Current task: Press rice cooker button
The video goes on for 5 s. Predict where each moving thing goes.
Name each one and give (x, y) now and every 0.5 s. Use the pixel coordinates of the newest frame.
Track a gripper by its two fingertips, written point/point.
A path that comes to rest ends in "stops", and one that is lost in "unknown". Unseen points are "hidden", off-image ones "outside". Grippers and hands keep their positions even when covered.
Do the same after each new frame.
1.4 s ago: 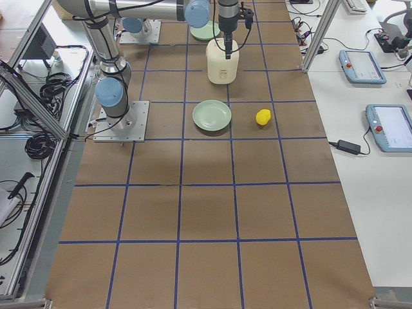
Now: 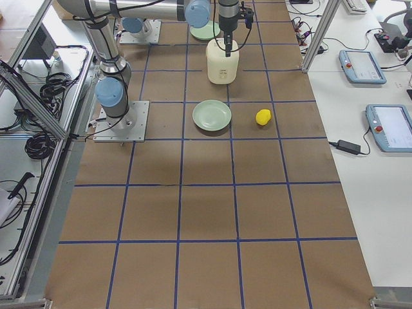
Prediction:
black robot gripper: (228, 57)/(228, 55) (228, 46)/(228, 45) (228, 44)/(228, 43) (227, 43)/(227, 41) (229, 49)/(229, 47) (229, 53)/(229, 51) (228, 55)/(228, 54) stops

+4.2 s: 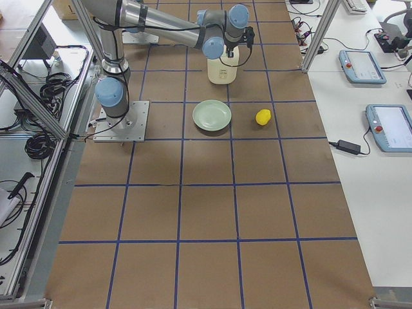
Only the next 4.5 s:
cream rice cooker lid: (223, 49) (223, 48) (223, 47) (223, 44) (223, 33) (223, 25) stops
black robot gripper: (230, 57)/(230, 56) (230, 57)/(230, 56) (229, 57)/(229, 56) (229, 56)/(229, 55) (231, 50)/(231, 49) (232, 46)/(232, 45) (231, 46)/(231, 44) (227, 49)/(227, 48) (224, 52)/(224, 50) (224, 54)/(224, 48)

